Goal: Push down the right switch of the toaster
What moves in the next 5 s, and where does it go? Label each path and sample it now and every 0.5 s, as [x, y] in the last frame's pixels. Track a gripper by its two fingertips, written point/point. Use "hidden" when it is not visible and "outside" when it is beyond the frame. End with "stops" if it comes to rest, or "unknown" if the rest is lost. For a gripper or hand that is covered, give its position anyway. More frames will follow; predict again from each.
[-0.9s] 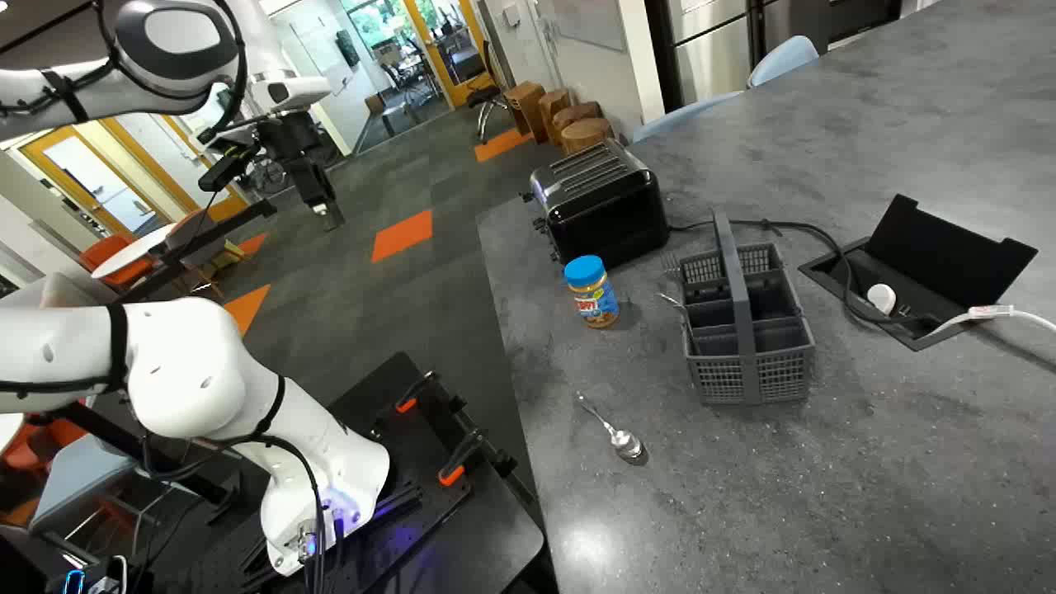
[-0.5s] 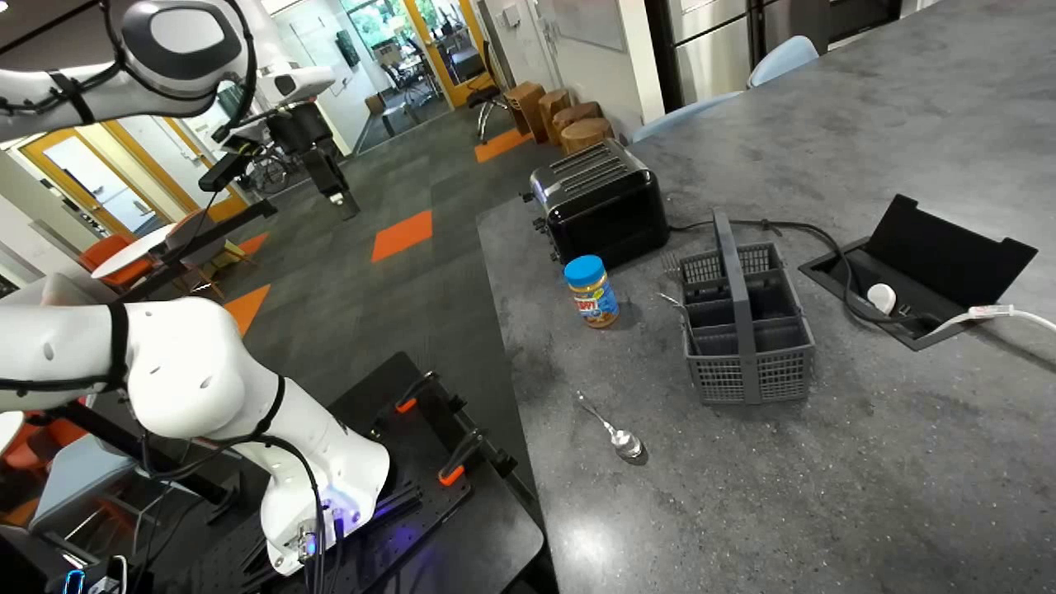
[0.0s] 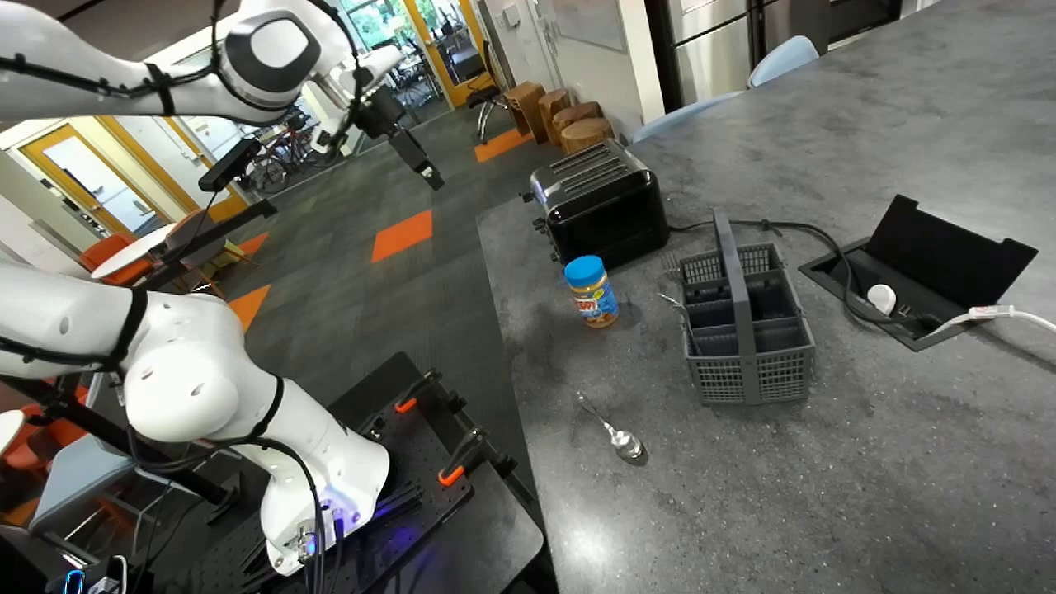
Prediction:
black toaster lever: [540, 224] [540, 224] [540, 224] [540, 224] [540, 224] [540, 224] [540, 224] [540, 225] [540, 228] [545, 238] [549, 246]
gripper: [442, 185]/[436, 177] [489, 189]/[481, 176] [494, 191]/[484, 178] [516, 206]/[511, 200] [524, 216]/[524, 216] [528, 219]/[528, 219] [533, 221]/[533, 220] [538, 222]/[538, 222] [540, 227]/[540, 227] [544, 236]/[544, 236] [547, 242]/[547, 242]

